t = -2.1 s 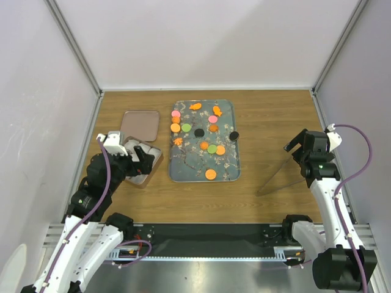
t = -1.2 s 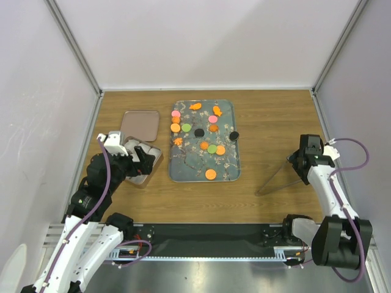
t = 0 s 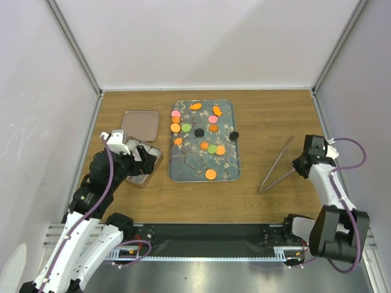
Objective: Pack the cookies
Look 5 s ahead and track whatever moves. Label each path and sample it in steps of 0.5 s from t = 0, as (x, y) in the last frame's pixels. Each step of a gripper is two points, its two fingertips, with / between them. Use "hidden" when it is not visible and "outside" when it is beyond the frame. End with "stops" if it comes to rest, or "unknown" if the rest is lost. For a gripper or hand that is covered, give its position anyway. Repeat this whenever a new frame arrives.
metal tongs: (282, 167) (248, 151) (202, 138) (183, 131) (175, 130) (170, 131) (170, 131) (171, 132) (172, 131) (171, 130) (167, 128)
robot's left gripper: (135, 156)/(155, 156) (169, 154)/(181, 158) (180, 147)/(186, 151) (181, 147)/(186, 150) (181, 146)/(184, 148) (181, 149)/(182, 151) (180, 150)/(183, 151) (178, 148)/(182, 149) (178, 147)/(181, 148) (177, 147)/(180, 147) (169, 141)/(174, 142)
robot's right gripper: (298, 168)/(298, 168) (240, 133)/(240, 133) (200, 125)/(200, 125) (184, 118)/(184, 118) (174, 116)/(174, 116) (171, 115)/(171, 115) (172, 117)/(172, 117) (174, 118)/(174, 118) (172, 117)/(172, 117) (174, 119)/(175, 120) (195, 125)/(200, 129)

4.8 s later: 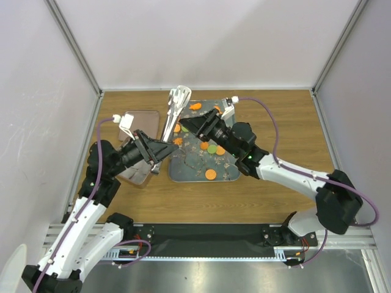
metal tongs: (170, 128) (161, 127) (182, 147) (196, 166) (198, 170) (200, 167) (201, 164) (200, 163) (201, 162) (194, 158) (172, 155)
green round cookie: (212, 149) (212, 149) (212, 149) (212, 149) (213, 149) (214, 149) (214, 148) (214, 147) (214, 146) (206, 142) (181, 136)
robot's left gripper: (174, 143)/(178, 145) (162, 140)/(170, 140) (174, 159)/(183, 160) (187, 173)/(195, 176) (188, 178)/(196, 183) (189, 178)/(197, 182) (192, 173)/(200, 176) (192, 171)/(200, 175) (192, 171)/(199, 174) (193, 168)/(199, 171) (183, 166)/(190, 169)
robot's right gripper: (181, 119)/(184, 123) (225, 130)/(233, 134) (257, 136)/(268, 139) (257, 142)/(268, 144) (257, 145)/(268, 147) stops

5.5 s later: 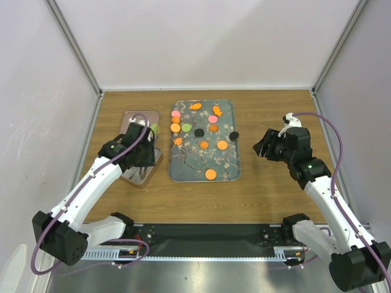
metal tongs: (148, 151) (132, 157) (131, 159) (131, 159) (131, 158) (147, 153) (182, 155) (192, 156) (195, 156) (194, 156) (185, 150)
green round cookie: (154, 129) (132, 139) hidden hidden hidden hidden hidden (132, 146) stops
orange swirl cookie: (203, 145) (203, 145) (203, 145) (203, 145) (203, 145) (203, 145) (203, 145) (204, 145) (205, 143) (205, 143) (197, 135)
robot's left gripper: (145, 162)/(153, 162) (129, 166)/(137, 163) (128, 170)/(135, 168) (128, 170)/(136, 167) (129, 170)/(137, 167) (139, 158)/(148, 156) (175, 168)/(184, 171) (184, 165)/(193, 168) (185, 165)/(194, 168) (187, 165)/(193, 168) (183, 159)/(189, 161)

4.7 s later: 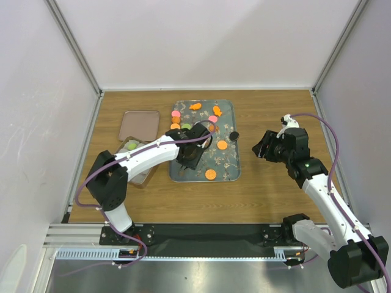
metal tongs: (194, 156) (171, 150) (142, 152) (134, 158) (137, 160) (138, 161) (144, 152) (159, 150) (172, 150) stops
orange swirl cookie: (205, 143) (182, 131) (147, 131) (138, 140) (141, 144) (144, 147) hidden hidden hidden hidden hidden
robot's left gripper: (186, 165)/(192, 167) (176, 157)/(182, 159) (131, 165)/(138, 164) (133, 171)/(140, 169) (135, 172)/(142, 170) (134, 173)/(143, 171) (136, 165)/(146, 163) (161, 159)/(171, 161) (164, 160)/(174, 162) stops

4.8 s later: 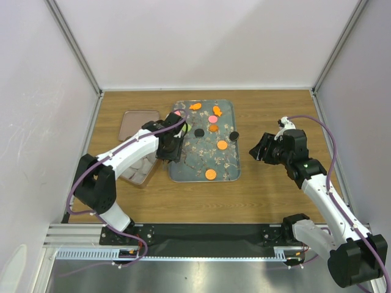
metal tongs: (173, 150) (170, 151) (171, 152) (171, 152) (161, 151) (148, 155) (145, 163) (153, 154) (162, 142) (188, 142) (191, 143)
orange flower-shaped cookie: hidden hidden hidden (180, 139) (170, 135) (158, 138) (155, 154) (153, 159) stops
robot's left gripper: (166, 160)/(176, 161) (164, 162)/(173, 163) (166, 164)/(173, 165) (166, 162)/(172, 163) (158, 161)/(165, 162) (139, 168)/(148, 168) (141, 174)/(149, 173) (141, 175)/(150, 174) (159, 154)/(169, 155) (180, 154)/(189, 156) (183, 154)/(192, 157)

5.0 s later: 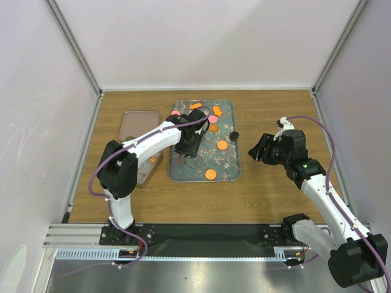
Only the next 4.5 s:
metal tongs: (191, 143) (191, 144) (191, 141) (179, 141) (141, 158) (133, 163) (126, 168) stops
black round cookie: hidden hidden hidden (190, 124) (145, 135) hidden hidden hidden hidden hidden
robot's left gripper: (183, 154)/(192, 157) (184, 154)/(191, 156) (184, 151)/(191, 153) (175, 151)/(182, 153) (135, 169)/(143, 169) (123, 179)/(131, 176) (122, 178)/(129, 174) (125, 178)/(132, 175) stops

